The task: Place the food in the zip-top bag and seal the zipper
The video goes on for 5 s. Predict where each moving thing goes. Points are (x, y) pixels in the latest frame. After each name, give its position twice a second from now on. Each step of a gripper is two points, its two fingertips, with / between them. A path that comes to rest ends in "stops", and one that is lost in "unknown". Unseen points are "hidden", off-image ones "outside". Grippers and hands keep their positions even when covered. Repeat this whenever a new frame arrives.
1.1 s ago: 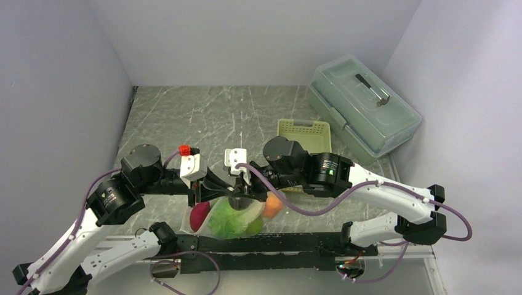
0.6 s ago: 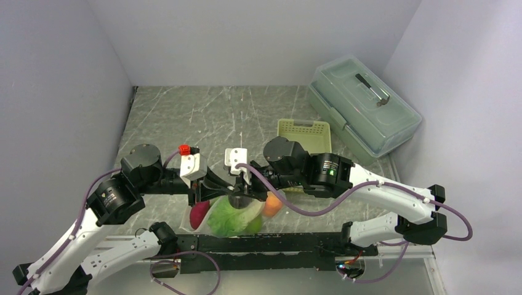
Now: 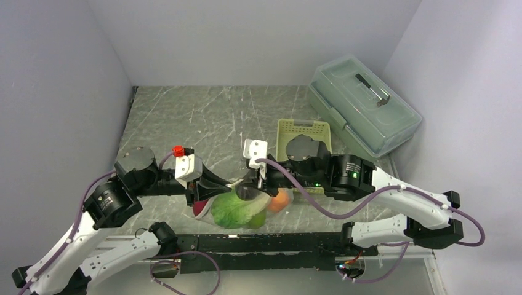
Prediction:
clear zip-top bag of food: (240, 205) (241, 198) (242, 190) (244, 180) (249, 170) (252, 162) (260, 154) (269, 148) (257, 164) (252, 172) (248, 185)
robot's left gripper: (232, 186)/(232, 188) (230, 184)/(230, 186) (227, 182)/(228, 185) (225, 182)/(226, 184) (224, 182)/(225, 185) (217, 185)/(218, 187) (214, 184)/(216, 187) (208, 171)/(218, 189) (206, 165)/(220, 188) (212, 159)/(227, 183) (223, 159)/(235, 184)
robot's right gripper: (240, 181)/(240, 181) (246, 169)/(246, 169) (250, 156)/(251, 156) (259, 143)/(259, 143) (267, 135)/(268, 135) (274, 124)/(274, 124) (271, 123)/(271, 123) (270, 125)/(270, 124) (265, 133)/(265, 132) (258, 146)/(258, 146) (251, 160)/(251, 159)

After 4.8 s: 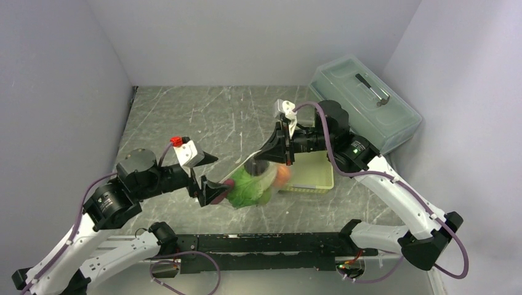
clear zip-top bag of food: (250, 181) (244, 191) (242, 191) (241, 189) (236, 185) (224, 173) (214, 155) (212, 143) (216, 141) (218, 147) (220, 150)
robot's left gripper: (219, 159)/(232, 185) (228, 158)/(238, 184) (232, 165)/(241, 185) (236, 177)/(237, 178) (236, 175)/(236, 175) (225, 165)/(225, 165) (215, 144)/(215, 144) (206, 123)/(206, 123) (214, 125)/(214, 125) (238, 144)/(239, 144) (238, 153)/(247, 159)
robot's right gripper: (254, 156)/(254, 156) (249, 163)/(249, 162) (247, 163)/(247, 163) (246, 161)/(246, 161) (245, 158)/(245, 155) (257, 141)/(261, 132) (270, 138)/(276, 130) (278, 142)/(286, 136) (285, 146)/(294, 139) (284, 148)/(296, 139) (281, 151)/(298, 140)

